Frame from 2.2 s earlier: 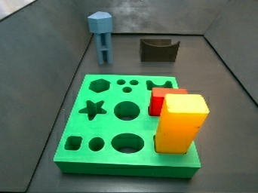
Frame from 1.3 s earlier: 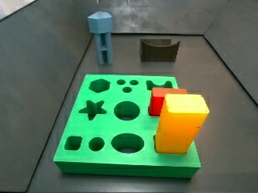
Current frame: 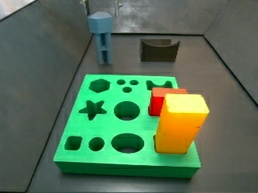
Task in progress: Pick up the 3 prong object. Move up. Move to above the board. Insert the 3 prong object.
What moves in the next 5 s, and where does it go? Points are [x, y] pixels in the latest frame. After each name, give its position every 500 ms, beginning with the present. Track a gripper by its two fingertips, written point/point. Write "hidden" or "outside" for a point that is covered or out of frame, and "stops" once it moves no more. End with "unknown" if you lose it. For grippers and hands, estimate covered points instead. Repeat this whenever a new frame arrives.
blue three-prong peg: [102, 35] [102, 35] [102, 35] [102, 34] [101, 32] [100, 29] [97, 18] [91, 8] [88, 2] [89, 6] [99, 9]
gripper: [117, 16]/[91, 15] [115, 21]/[89, 19] [115, 25]/[91, 22] [109, 29]/[98, 28] [108, 30]/[97, 29] [109, 26]/[98, 25] [107, 11]/[96, 10] outside outside outside outside

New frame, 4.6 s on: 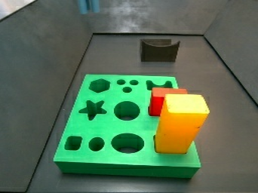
blue three-prong peg: [89, 6] [102, 9] [111, 11] [120, 11] [124, 8] [125, 22] [126, 32] [126, 41] [125, 46] [129, 46] [129, 48]
gripper: outside outside outside outside outside outside/[119, 1] [136, 12]/[120, 16] [135, 27]/[119, 31] [134, 33]/[119, 37] [137, 32]/[123, 36] [137, 35]/[123, 39]

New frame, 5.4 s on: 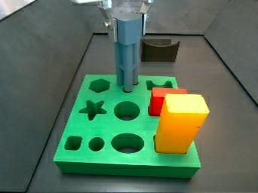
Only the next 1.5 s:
blue three-prong peg: [128, 49] [127, 50] [125, 55] [124, 58]
gripper: [136, 36]/[122, 40] [136, 37]/[121, 40] [134, 41]/[119, 44] [132, 45]/[117, 49]

